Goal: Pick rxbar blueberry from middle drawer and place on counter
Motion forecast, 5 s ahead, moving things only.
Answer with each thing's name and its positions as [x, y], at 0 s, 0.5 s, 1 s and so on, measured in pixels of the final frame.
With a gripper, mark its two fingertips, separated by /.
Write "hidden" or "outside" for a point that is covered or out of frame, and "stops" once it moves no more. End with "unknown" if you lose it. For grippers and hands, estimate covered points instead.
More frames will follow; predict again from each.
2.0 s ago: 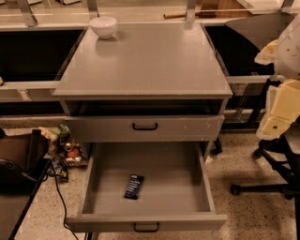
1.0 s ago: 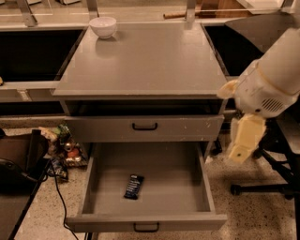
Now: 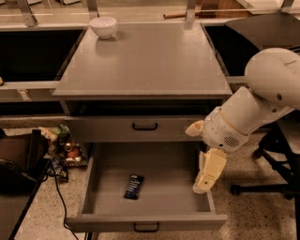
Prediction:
robot gripper: [186, 132]/[195, 191] [180, 136]/[188, 193] [171, 143]/[177, 198] [164, 148]/[169, 200] [161, 148]/[169, 199] [152, 153]/[168, 202] [149, 155]/[167, 203] [143, 159]/[167, 202] [136, 163]/[164, 202] [131, 168]/[159, 205] [130, 169]/[155, 206]

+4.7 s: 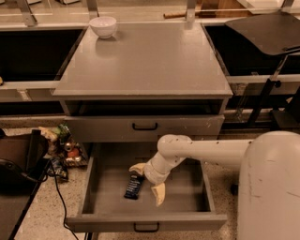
robot gripper: [129, 170]/[157, 206] [130, 169]/[154, 207] [131, 169]/[152, 207] [131, 169]/[150, 208] [132, 167]/[143, 208] [132, 167]/[135, 208] [132, 166]/[131, 208] [133, 166]/[130, 207] [132, 167]/[127, 206] [132, 169]/[125, 207] [132, 170]/[125, 204]

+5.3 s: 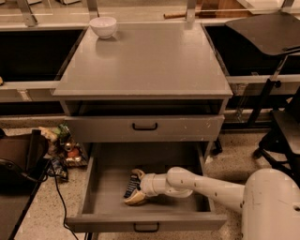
dark blue rxbar blueberry: [134, 187] [134, 185] [138, 182] [143, 178] [146, 174] [144, 171] [140, 168] [140, 162] [138, 142] [136, 123] [138, 106]
robot gripper: [132, 171]/[125, 202] [130, 174]/[125, 195] [134, 172]/[128, 190] [139, 167]/[133, 186] [142, 164]/[137, 182] [139, 158]/[134, 181] [134, 154]/[131, 180] [133, 147]/[131, 173] [128, 126]/[128, 155] [125, 107]/[127, 136] [126, 90]/[128, 120]

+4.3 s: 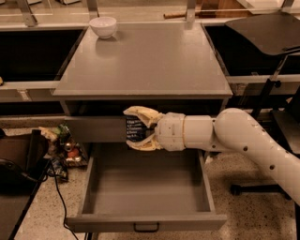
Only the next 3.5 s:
dark blue rxbar blueberry: [136, 128] [137, 111] [138, 94] [139, 73] [140, 50] [143, 48] [146, 50] [149, 55]
robot gripper: [124, 113]/[127, 142] [126, 95]/[128, 125] [127, 78]/[129, 109] [128, 57]/[129, 88] [127, 33]/[130, 65] [132, 33]/[135, 62] [136, 36]/[139, 64] [139, 42]/[141, 68]

